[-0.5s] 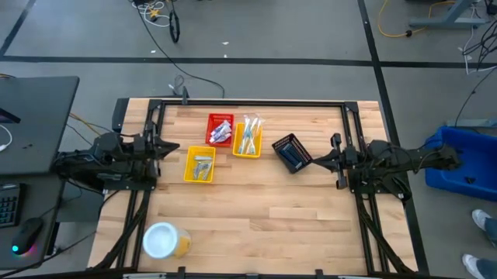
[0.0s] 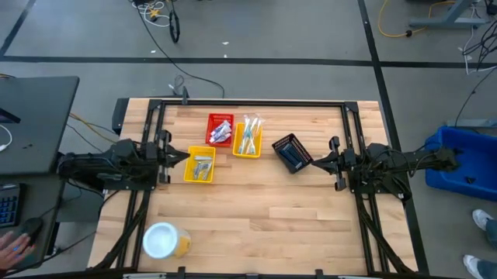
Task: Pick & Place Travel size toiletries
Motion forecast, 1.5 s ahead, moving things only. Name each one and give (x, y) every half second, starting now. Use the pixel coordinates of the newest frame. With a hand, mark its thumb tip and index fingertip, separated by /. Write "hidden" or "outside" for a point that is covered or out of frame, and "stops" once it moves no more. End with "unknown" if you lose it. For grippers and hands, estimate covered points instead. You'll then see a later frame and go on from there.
human hand: (12, 232)/(26, 235) (18, 230)/(31, 233) (21, 229)/(33, 232) (21, 228)/(33, 232)

